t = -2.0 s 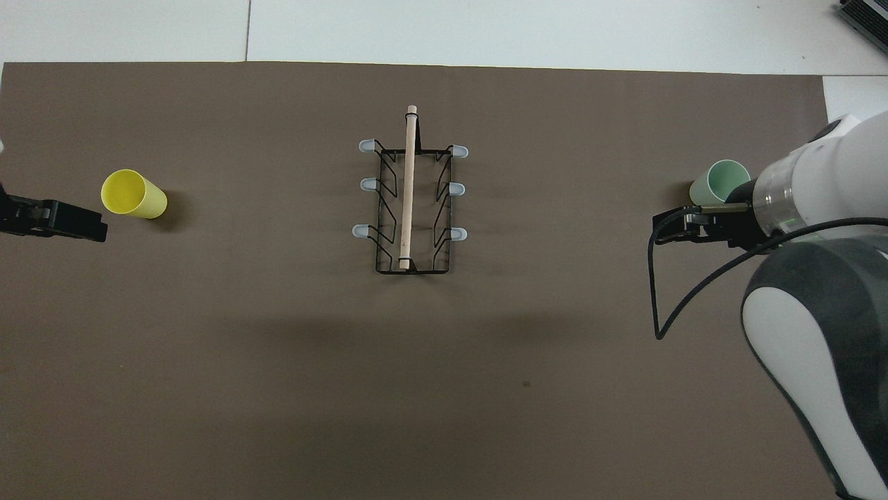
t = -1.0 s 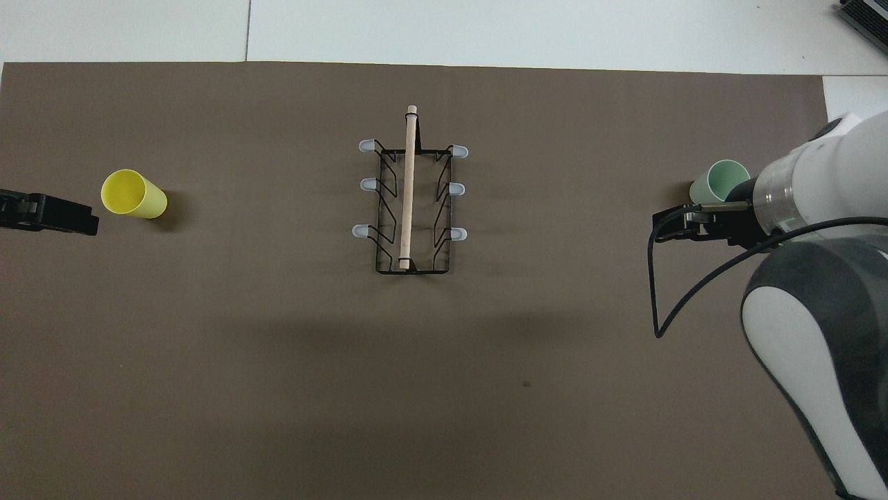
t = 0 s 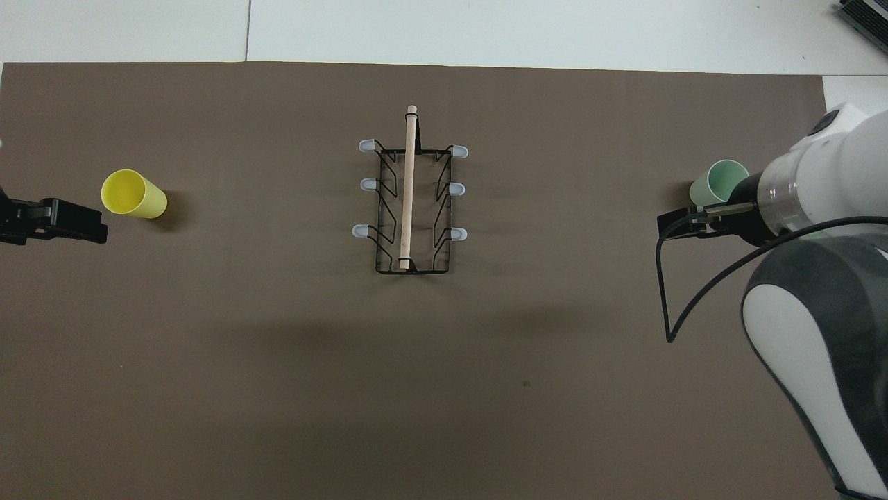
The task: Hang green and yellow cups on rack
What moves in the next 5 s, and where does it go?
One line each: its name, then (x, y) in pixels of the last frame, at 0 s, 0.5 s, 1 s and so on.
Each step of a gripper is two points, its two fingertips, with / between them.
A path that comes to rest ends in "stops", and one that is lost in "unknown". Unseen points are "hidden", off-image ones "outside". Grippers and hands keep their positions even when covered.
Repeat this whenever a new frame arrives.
yellow cup: (133, 194) (133, 194) (133, 194) (133, 194) (133, 194) (133, 194) (133, 194) (133, 194) (137, 185) (139, 171) (135, 143)
robot's left gripper: (95, 230)/(18, 232) (98, 206)/(27, 234) (108, 190)/(61, 234) (100, 155)/(84, 212) (53, 148)/(66, 202) (74, 184)/(97, 225) (107, 195)/(139, 228) (124, 183)/(160, 212) (126, 168)/(162, 198) (134, 155)/(162, 181) (126, 119)/(147, 155)
robot's right gripper: (734, 226)/(667, 231) (751, 207)/(687, 228) (750, 203)/(695, 236) (757, 195)/(714, 238) (754, 175)/(739, 233) (716, 169)/(727, 225) (689, 179)/(703, 228) (709, 180)/(722, 226) (696, 178)/(710, 223) (682, 160)/(708, 199) (690, 159)/(717, 197)

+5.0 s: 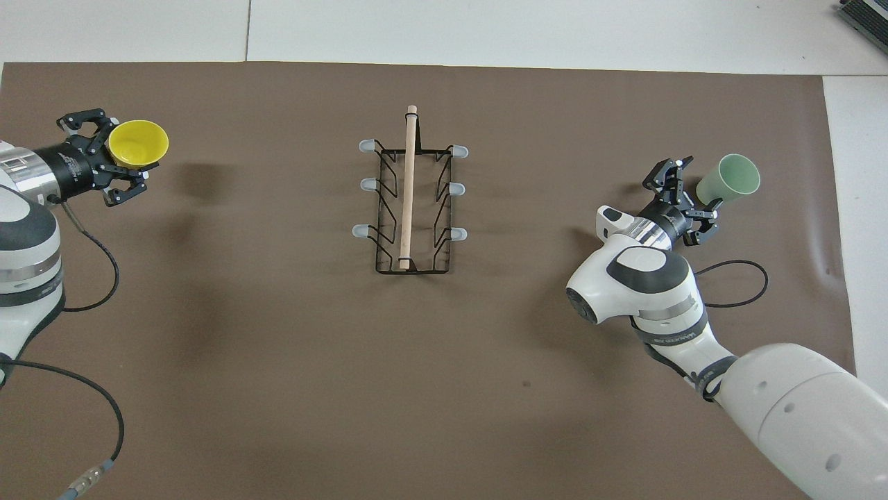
yellow cup: (136, 144) (118, 125) (179, 139) (240, 153) (307, 185) (338, 199) (357, 208) (365, 237) stops
green cup: (728, 181) (726, 186) (728, 185) (731, 185) (735, 185) (739, 186) (736, 188) (742, 202) (720, 211) (685, 205) (661, 197)
robot's left gripper: (129, 121)/(150, 157) (105, 90)/(116, 133) (154, 82)/(145, 124) (261, 124)/(234, 151) (326, 163)/(297, 179) (357, 181)/(326, 192) (375, 191)/(344, 200) (382, 217)/(348, 225) (395, 233)/(347, 244) (359, 219)/(308, 230) (234, 182)/(173, 187)
robot's right gripper: (690, 158)/(717, 197) (687, 172)/(713, 210) (709, 174)/(733, 213) (715, 166)/(743, 203) (719, 165)/(747, 202) (723, 168)/(743, 194) (720, 170)/(732, 201) (731, 181)/(733, 218) (741, 190)/(734, 230) (689, 195)/(674, 234) (659, 177)/(645, 218)

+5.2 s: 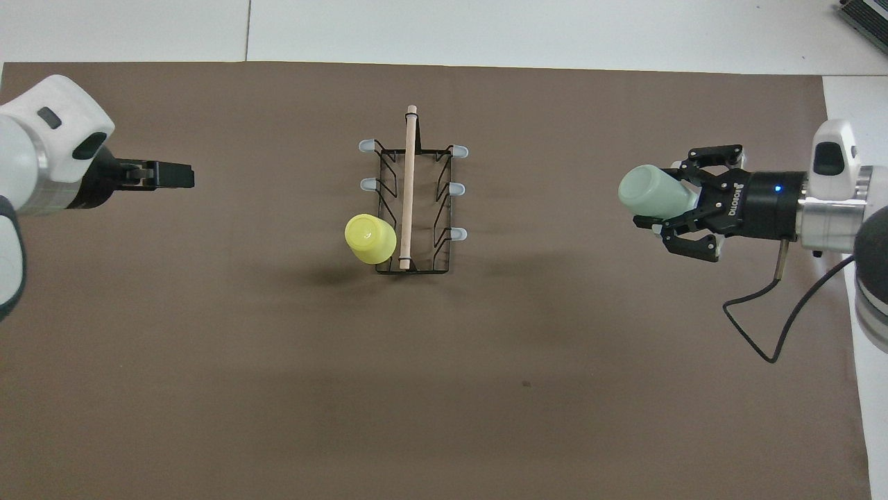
green cup: (655, 193) (599, 210) (515, 221) (471, 226) (456, 216) (455, 214) (448, 220) (443, 228) (448, 230) stops
robot's left gripper: (186, 174)/(122, 175) (97, 188)/(21, 176) (82, 224)/(3, 211) (90, 227)/(11, 213) stops
robot's right gripper: (649, 178)/(635, 219) (591, 191)/(577, 234) (500, 204)/(478, 241) (475, 203)/(452, 236) (457, 197)/(432, 229) (460, 196)/(434, 226) (449, 202)/(424, 232) (446, 211)/(423, 240) (451, 211)/(424, 244) (472, 226)/(439, 260) (501, 225)/(470, 262)

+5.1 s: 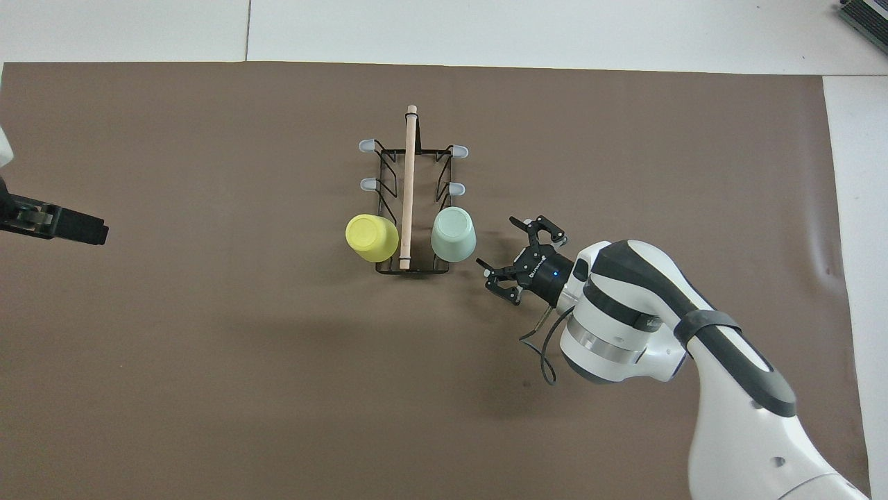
robot's left gripper: (95, 231)/(17, 216) (95, 231)/(17, 216) (95, 231)/(17, 216) (90, 231)/(12, 217) (88, 235)/(10, 221) (88, 243)/(10, 230) (89, 249)/(12, 237) (89, 248)/(11, 238) (80, 248)/(1, 239) stops
robot's right gripper: (511, 221)/(481, 259) (545, 196)/(524, 241) (580, 180)/(566, 228) (656, 160)/(659, 208) (692, 152)/(703, 207) (699, 173)/(690, 234) (700, 219)/(668, 267) (744, 237)/(693, 266) (733, 247)/(672, 261) stops

